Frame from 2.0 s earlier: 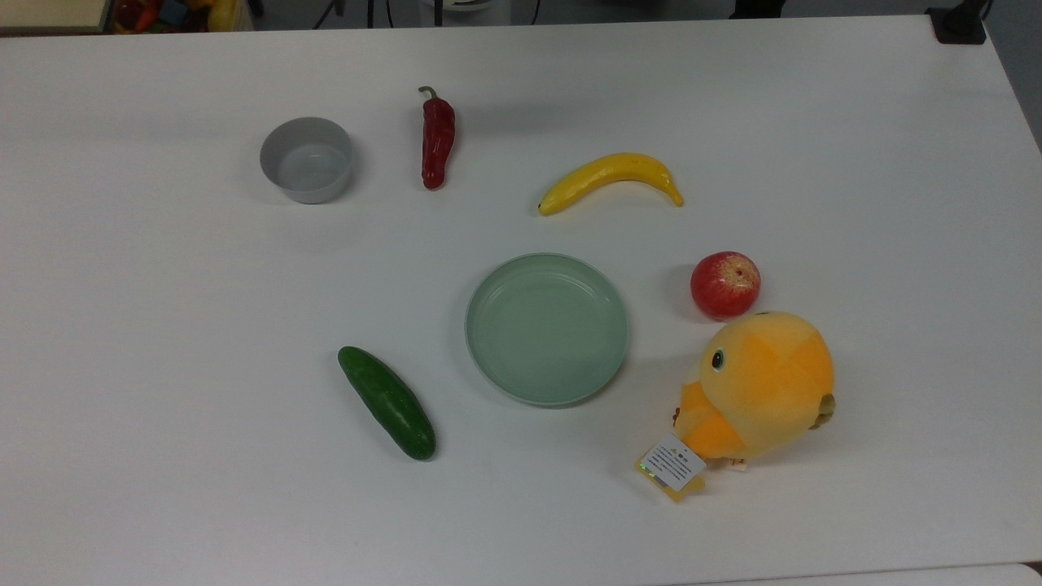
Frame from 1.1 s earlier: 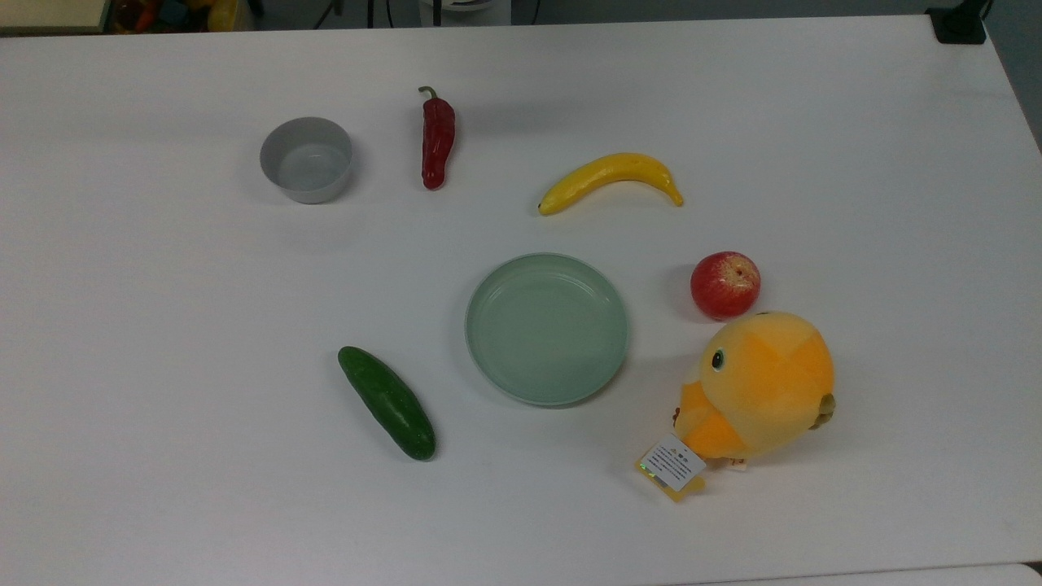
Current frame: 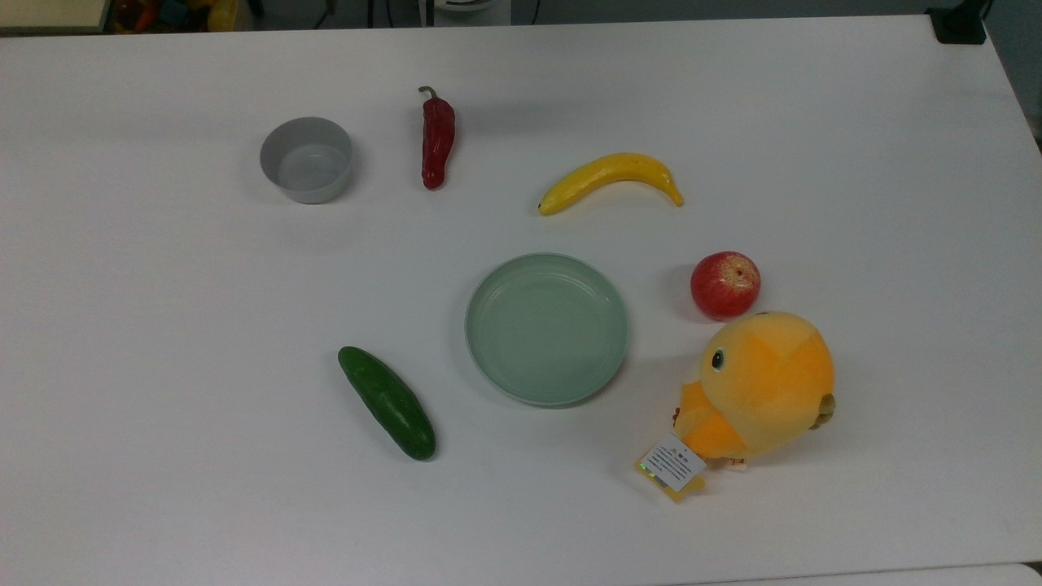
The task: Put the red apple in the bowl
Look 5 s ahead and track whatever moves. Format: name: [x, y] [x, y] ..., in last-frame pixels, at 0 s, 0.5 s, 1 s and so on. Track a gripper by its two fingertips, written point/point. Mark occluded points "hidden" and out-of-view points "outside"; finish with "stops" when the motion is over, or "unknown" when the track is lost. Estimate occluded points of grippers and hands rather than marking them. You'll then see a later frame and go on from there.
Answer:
gripper: [337, 8]/[426, 19] [337, 8]/[426, 19] [336, 8]/[424, 19] [335, 8]/[424, 19] [336, 10]/[424, 21] [347, 26]/[434, 35] [406, 74]/[491, 84] [528, 120]/[612, 130] [642, 171]/[723, 173] [699, 225]/[774, 219] [703, 266]/[773, 257]

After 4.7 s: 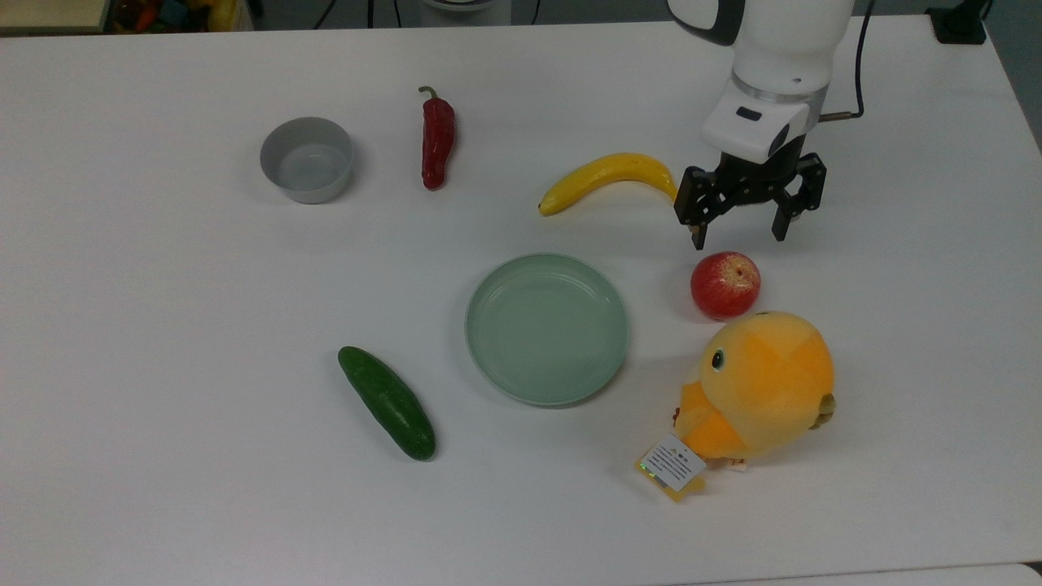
red apple: [725, 285] [725, 285] [725, 285] [725, 287] [725, 273] [719, 218] [655, 174] [479, 139] [304, 69] [252, 57] [283, 103]
gripper: [702, 245]/[775, 238] [703, 280]/[772, 270] [701, 288]/[768, 278] [698, 293]/[761, 283] [702, 289]/[758, 281] [700, 213]/[763, 209] [632, 180]/[702, 182] [443, 142]/[518, 141] [243, 60]/[320, 57] [209, 45]/[275, 43] [251, 104]/[309, 105]

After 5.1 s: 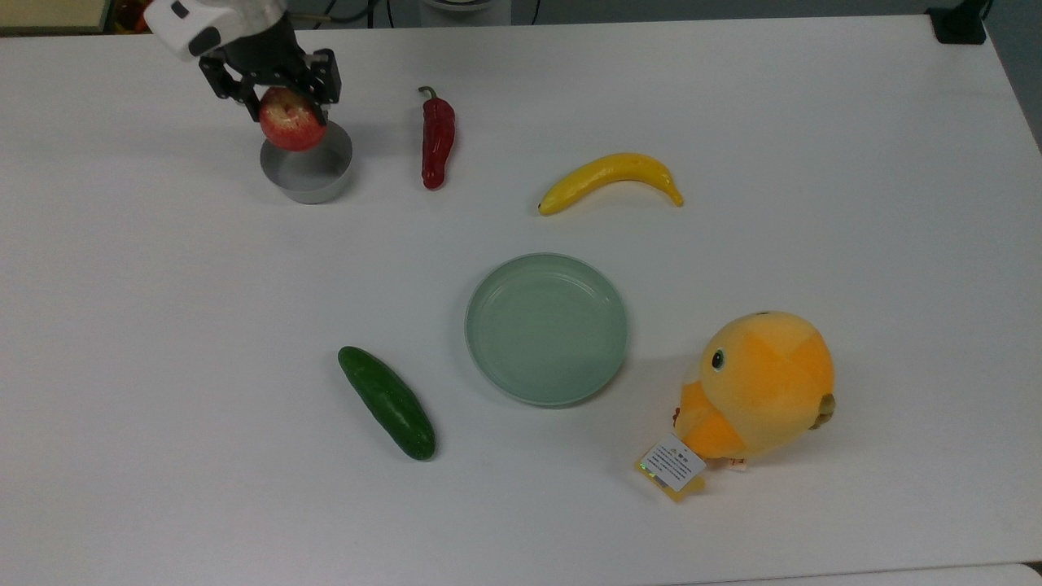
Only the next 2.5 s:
red apple: [293, 117] [301, 138] [304, 147] [310, 148] stops
gripper: [263, 118]/[320, 121] [274, 143]/[330, 148] [273, 144]/[334, 150] [264, 141]/[333, 150] [324, 114]/[403, 124] [357, 22]/[443, 31]

